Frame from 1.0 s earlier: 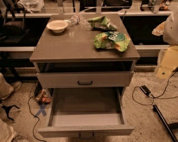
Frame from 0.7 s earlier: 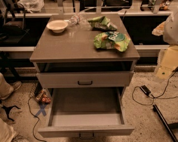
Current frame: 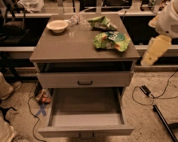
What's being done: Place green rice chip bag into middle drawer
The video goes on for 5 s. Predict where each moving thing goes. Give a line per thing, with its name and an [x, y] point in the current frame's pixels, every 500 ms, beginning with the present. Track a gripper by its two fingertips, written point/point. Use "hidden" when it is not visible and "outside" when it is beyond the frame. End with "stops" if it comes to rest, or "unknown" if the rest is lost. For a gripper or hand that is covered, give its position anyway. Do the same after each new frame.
green rice chip bag: [112, 41] [112, 41] [112, 41] [112, 41] [112, 40] [117, 41] [125, 44] [122, 55] [121, 58] [114, 77] [102, 97]
robot gripper with yellow fingers: [145, 65]/[149, 24] [126, 48]/[128, 20] [113, 42]/[116, 21] [109, 43]/[111, 28] [109, 42]/[111, 34] [115, 41]/[117, 35] [123, 44]/[125, 38] [121, 54]/[122, 48] [120, 57]/[121, 51] [113, 76]/[114, 70] [101, 95]/[102, 90]

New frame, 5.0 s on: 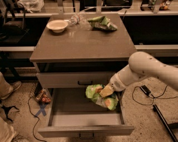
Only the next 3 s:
green rice chip bag: [102, 97] [93, 104] [88, 107] [86, 110] [87, 112] [91, 116] [91, 116]
robot gripper with yellow fingers: [101, 95]/[102, 90] [92, 103]/[93, 98] [86, 106]/[88, 102] [85, 108]/[86, 104] [85, 110]/[86, 105] [86, 112]/[89, 106] [93, 111]/[97, 106]

